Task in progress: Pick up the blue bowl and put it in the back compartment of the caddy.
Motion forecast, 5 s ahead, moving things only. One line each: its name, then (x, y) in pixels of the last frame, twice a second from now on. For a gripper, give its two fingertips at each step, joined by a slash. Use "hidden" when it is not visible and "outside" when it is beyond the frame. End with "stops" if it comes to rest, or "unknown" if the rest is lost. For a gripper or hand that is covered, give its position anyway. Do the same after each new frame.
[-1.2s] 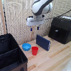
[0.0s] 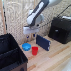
blue bowl: (27, 47) (27, 47) (27, 47) (27, 47) (26, 45) (26, 38) (25, 31) (19, 25) (12, 22) (4, 27) (3, 34)
gripper: (34, 36)/(28, 37) (33, 41)/(27, 42) (33, 45)/(28, 46) (32, 46)/(28, 47) (30, 46)/(29, 46) (30, 40)/(30, 40) (30, 31)/(29, 31) (25, 24)/(25, 24) (18, 21)/(18, 21) (9, 27)/(9, 27) (6, 34)/(5, 34)

